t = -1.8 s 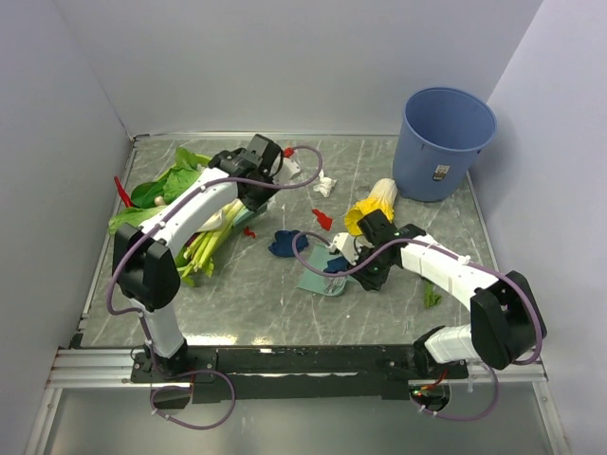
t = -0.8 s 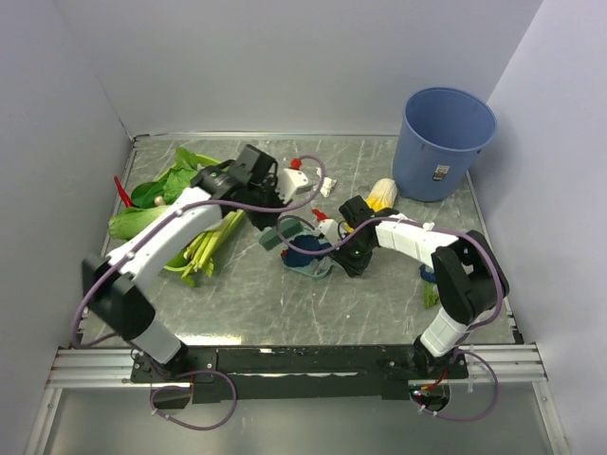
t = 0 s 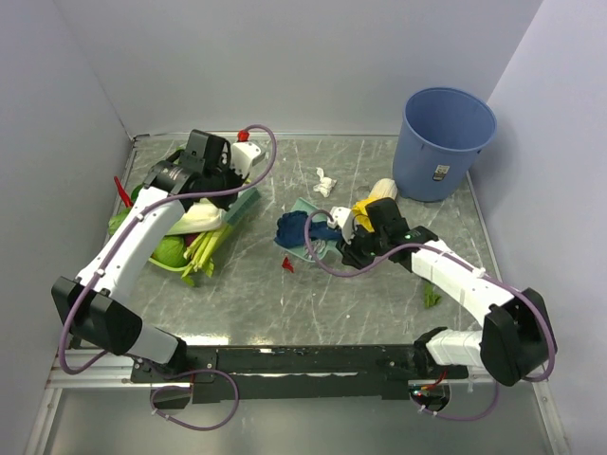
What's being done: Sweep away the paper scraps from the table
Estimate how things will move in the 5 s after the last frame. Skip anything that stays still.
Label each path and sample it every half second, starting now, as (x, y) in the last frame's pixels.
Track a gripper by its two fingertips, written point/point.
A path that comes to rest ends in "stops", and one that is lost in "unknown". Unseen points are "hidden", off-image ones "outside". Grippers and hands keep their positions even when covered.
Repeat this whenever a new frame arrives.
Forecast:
green hand brush: (241, 204) (253, 193) (262, 211) (265, 213) (268, 214) (270, 215) stops
mint green dustpan: (307, 232) (325, 188) (335, 140) (388, 92) (448, 87) (489, 84) (496, 89) (498, 94) (491, 101) (484, 104) (481, 103)
large dark blue paper scrap: (293, 228) (308, 185) (320, 134) (377, 79) (435, 76) (474, 76) (476, 85) (470, 100) hidden hidden hidden
medium dark blue paper scrap: (324, 231) (346, 192) (358, 150) (405, 103) (459, 84) (494, 73) (495, 80) hidden hidden hidden hidden
light grey paper scrap: (316, 248) (328, 208) (335, 162) (383, 114) (436, 107) (471, 105) hidden hidden hidden hidden hidden
robot's left gripper: (236, 198)/(236, 199) (248, 189)/(248, 189) (255, 206)/(255, 206) (258, 207)/(258, 208) (261, 207)/(261, 208) (262, 208)/(263, 208) stops
robot's right gripper: (343, 262)/(346, 254) (354, 227)/(359, 220) (357, 190)/(363, 184) (399, 146)/(408, 142) (462, 131)/(472, 130) (487, 138)/(498, 137) (502, 142)/(513, 139) (507, 150)/(518, 145) (504, 157)/(513, 150) (504, 152)/(512, 145) (503, 145)/(510, 137)

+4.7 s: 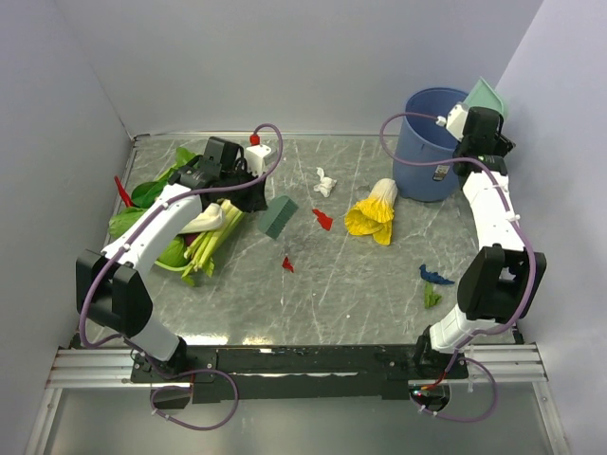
green hand brush: (274, 214) (275, 214) (278, 210) (288, 180) (330, 156) (362, 166) (345, 185) (322, 176) (325, 152) (321, 189) (290, 214)
mint green dustpan: (484, 104) (478, 102) (484, 92) (474, 77) (431, 124) (408, 170) (406, 171) (402, 168) (401, 165) (379, 206) (355, 261)
larger red paper scrap: (322, 219) (322, 219) (322, 219) (322, 219) (322, 219) (322, 219) (320, 220) (314, 221) (314, 221) (314, 221) (308, 244)
white paper scrap: (324, 183) (324, 183) (324, 183) (324, 183) (324, 183) (324, 183) (324, 183) hidden (324, 185) hidden (289, 236)
robot's left gripper: (266, 207)/(266, 207) (267, 207)/(267, 207) (269, 203)/(269, 203) (278, 177)/(278, 177) (323, 144)/(324, 145) (355, 164)/(355, 165) (335, 187)/(335, 187) (310, 168)/(310, 168) (319, 151)/(319, 151) (312, 188)/(312, 188) (283, 214)/(283, 214)
robot's right gripper: (504, 151)/(512, 144) (503, 147)/(509, 139) (511, 136)/(518, 127) (495, 130)/(506, 124) (429, 193)/(439, 189) (425, 222)/(434, 219) (420, 222)/(429, 219) (415, 216)/(424, 212) (415, 213)/(424, 210) (408, 247)/(415, 241) (398, 285)/(402, 277)

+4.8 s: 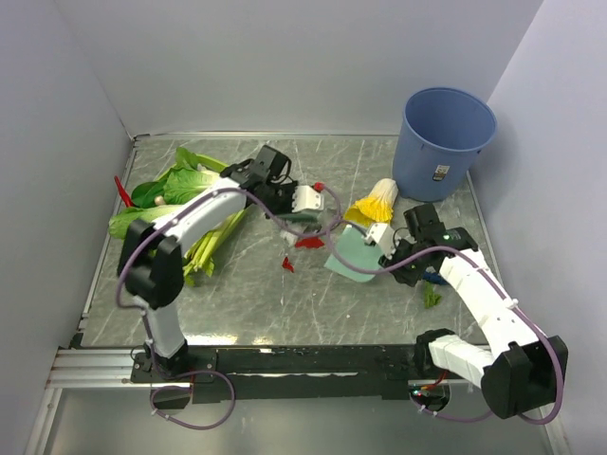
green hand brush: (299, 216) (271, 208) (278, 226) (278, 242) (266, 253) (268, 258) (274, 254) (282, 227) (271, 195) (264, 183) (269, 190)
mint green dustpan: (356, 254) (354, 277) (338, 272) (329, 270) (332, 274) (326, 274) (315, 269) (313, 257) (315, 243) (319, 228) (346, 166)
small red paper scrap: (287, 264) (287, 264) (287, 264) (289, 266) (293, 269) (294, 270) hidden (306, 243) (306, 238) (315, 239) (344, 196)
larger red paper scrap: (309, 243) (304, 246) (314, 249) (323, 252) (330, 253) (330, 259) (328, 268) (331, 262) (333, 250) (340, 239) hidden
white paper scrap: (289, 234) (287, 242) (300, 246) (312, 251) (324, 259) (324, 261) (319, 257) (319, 251) (320, 241) (329, 234) (355, 186)
robot's left gripper: (290, 212)/(290, 212) (269, 205)/(269, 205) (261, 228)/(261, 229) (289, 228)/(289, 229) (259, 222)/(260, 222) (273, 244)/(273, 244) (272, 231)/(272, 232) (265, 213)/(265, 213) (260, 197)/(260, 197) (252, 179)/(252, 179) (256, 189)/(256, 189)
robot's right gripper: (398, 280)/(402, 272) (397, 294)/(400, 286) (383, 298)/(386, 291) (364, 285)/(368, 279) (373, 292)/(376, 285) (369, 294)/(371, 287) (359, 292)/(362, 285) (355, 282)/(358, 274) (350, 269)/(353, 261) (360, 265)/(364, 257) (373, 195)/(380, 188)

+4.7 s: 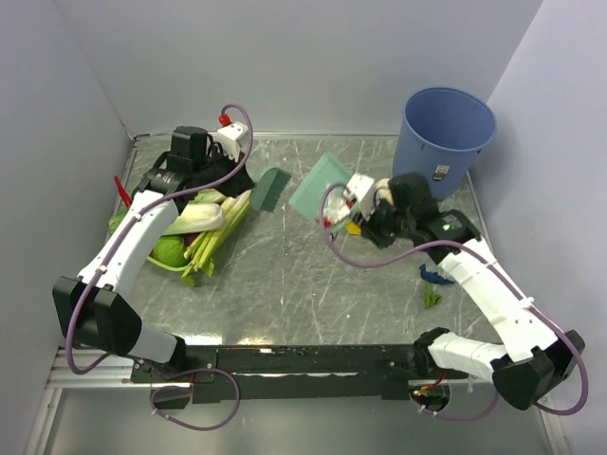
green hand brush: (267, 189) (271, 192) (276, 195) (279, 196) (282, 198) (284, 201) (285, 202) (288, 203) (291, 202) (294, 199) (313, 188)
mint green dustpan: (323, 191) (368, 141) (413, 90) (452, 69) (472, 76) (484, 76) (489, 82) (487, 94) (482, 93) (477, 89) (443, 120)
small red paper scrap: (325, 222) (362, 170) (400, 119) (438, 98) (456, 105) hidden hidden hidden hidden hidden hidden
larger red paper scrap: (348, 204) hidden hidden hidden hidden hidden (479, 98) hidden hidden hidden hidden
white paper scrap: (337, 210) (373, 162) (409, 113) (433, 88) hidden hidden hidden hidden hidden hidden hidden
robot's left gripper: (253, 184)/(254, 184) (257, 189)/(257, 190) (260, 189)/(261, 189) (264, 191)/(264, 191) (266, 191)/(267, 192) (269, 194)/(269, 194) (270, 195)/(271, 195) (273, 197)/(273, 197) (274, 197)/(274, 197) (277, 195)/(277, 195) (301, 172)/(301, 172)
robot's right gripper: (363, 233)/(368, 225) (386, 169)/(394, 163) (432, 133)/(441, 128) (487, 125)/(497, 119) (513, 125)/(522, 117) (525, 119)/(533, 110) (524, 121)/(531, 112) (518, 134)/(525, 125) (524, 132)/(531, 123) (510, 134)/(517, 125) (456, 147)/(467, 142)

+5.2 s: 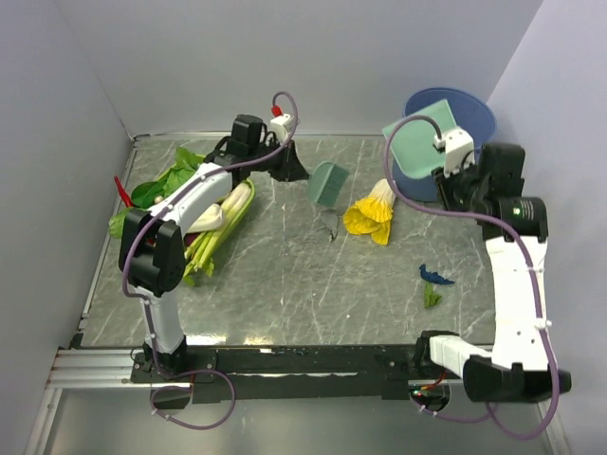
green hand brush: (323, 182) (404, 240) (440, 265) (378, 247) (353, 237) (409, 273) (426, 315) (347, 264) (301, 182) (245, 159) (235, 155)
mint green dustpan: (424, 139) (451, 131) (445, 136) (439, 134) (442, 123) (443, 123) (439, 123) (435, 109) (444, 74) (446, 87) (443, 97)
narrow blue paper scrap: (435, 276) (435, 276) (435, 276) (367, 259) (326, 248) hidden hidden (322, 247) stops
green paper scrap: (432, 296) (432, 296) (432, 296) (401, 303) (388, 305) (389, 304) (389, 304) hidden (340, 263) stops
robot's left gripper: (309, 176)/(309, 176) (382, 227)/(383, 228) (427, 269)/(427, 269) (377, 250)/(377, 250) (326, 226)/(326, 227) (405, 251)/(406, 251) (417, 299)/(418, 299) (345, 253)/(346, 253) (293, 181)/(293, 181) (248, 116)/(248, 116) (226, 151)/(227, 151)
robot's right gripper: (440, 196)/(450, 191) (453, 191)/(465, 189) (450, 195)/(461, 192) (444, 193)/(455, 190) (445, 179)/(456, 177) (449, 184)/(460, 181) (445, 182)/(456, 180) (436, 169)/(447, 166) (439, 136)/(450, 133) (435, 148)/(446, 146) (440, 158)/(451, 156)

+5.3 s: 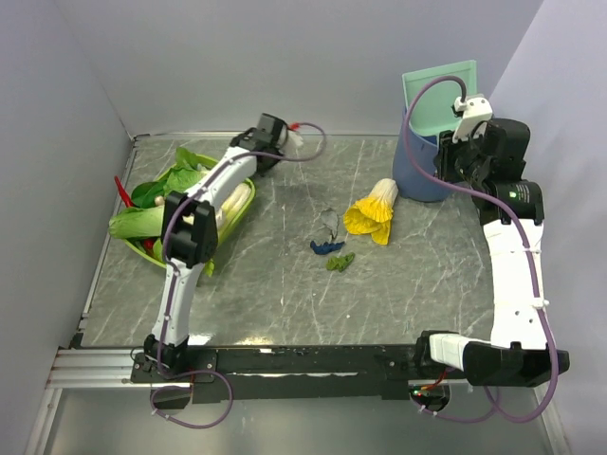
green hand brush: (254, 163) (295, 176) (307, 177) (320, 198) (309, 231) (284, 234) (292, 246) (287, 242) (264, 235) stops
mint green dustpan: (440, 99) (428, 105) (382, 247) (378, 278) (366, 273) (373, 278) (355, 272) (341, 266) (335, 249) (330, 192) (349, 136)
narrow blue paper scrap: (326, 247) (326, 247) (326, 247) (326, 248) (319, 252) (315, 256) (322, 261) (331, 263) (325, 245) (319, 190) (333, 139)
green paper scrap: (340, 263) (340, 263) (340, 263) (339, 263) (334, 265) (332, 265) (336, 271) (341, 274) (336, 258) (332, 209) (353, 161)
thin grey paper scrap: (329, 222) (329, 222) (329, 222) (329, 222) hidden (314, 245) (328, 252) (338, 255) (334, 238) (333, 186) (353, 137)
robot's left gripper: (259, 167)/(260, 167) (293, 171)/(293, 172) (307, 172)/(307, 173) (315, 190)/(315, 191) (304, 225)/(304, 225) (273, 220)/(273, 221) (292, 232)/(293, 232) (273, 218)/(274, 218) (254, 222)/(255, 223) (256, 223)/(256, 224) (259, 225)/(259, 225)
robot's right gripper: (436, 159)/(447, 157) (432, 165)/(442, 162) (424, 286)/(428, 278) (423, 302)/(426, 294) (405, 291)/(408, 283) (418, 296)/(420, 288) (395, 285)/(397, 277) (389, 287)/(391, 279) (380, 272)/(383, 264) (367, 234)/(371, 226) (391, 167)/(399, 161)

